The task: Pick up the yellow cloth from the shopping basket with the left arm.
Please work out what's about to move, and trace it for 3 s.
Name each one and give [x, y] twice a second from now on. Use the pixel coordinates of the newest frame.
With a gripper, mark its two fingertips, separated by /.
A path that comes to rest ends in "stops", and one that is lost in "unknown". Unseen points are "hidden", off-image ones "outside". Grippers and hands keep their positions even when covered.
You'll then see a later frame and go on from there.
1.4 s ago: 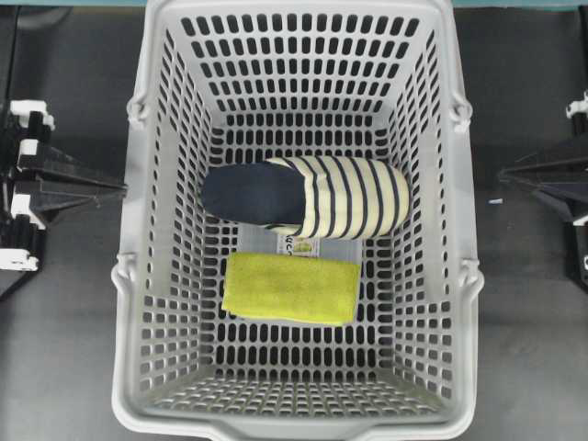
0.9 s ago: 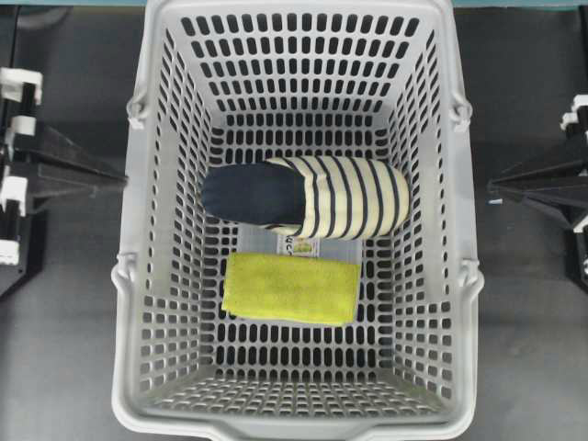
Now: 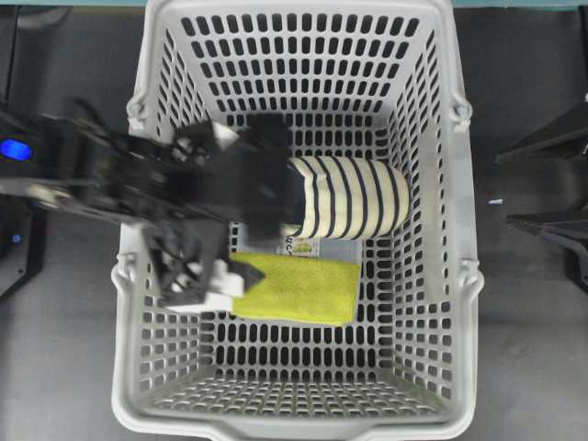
yellow cloth: [291, 289] [291, 289] [291, 289] [290, 289] [290, 288] [293, 270] [298, 238]
robot's left gripper: [285, 206]/[279, 283] [317, 251]/[307, 320] [309, 264]/[299, 326] [306, 271]/[298, 321] [309, 287]/[307, 302] [332, 255]/[329, 275] [328, 213]/[326, 233]
robot's right gripper: [522, 244]/[512, 165] [522, 242]/[513, 163] [523, 234]/[515, 156] [526, 232]/[518, 153] [531, 231]/[523, 152] [538, 231]/[530, 152] [540, 229]/[532, 151]

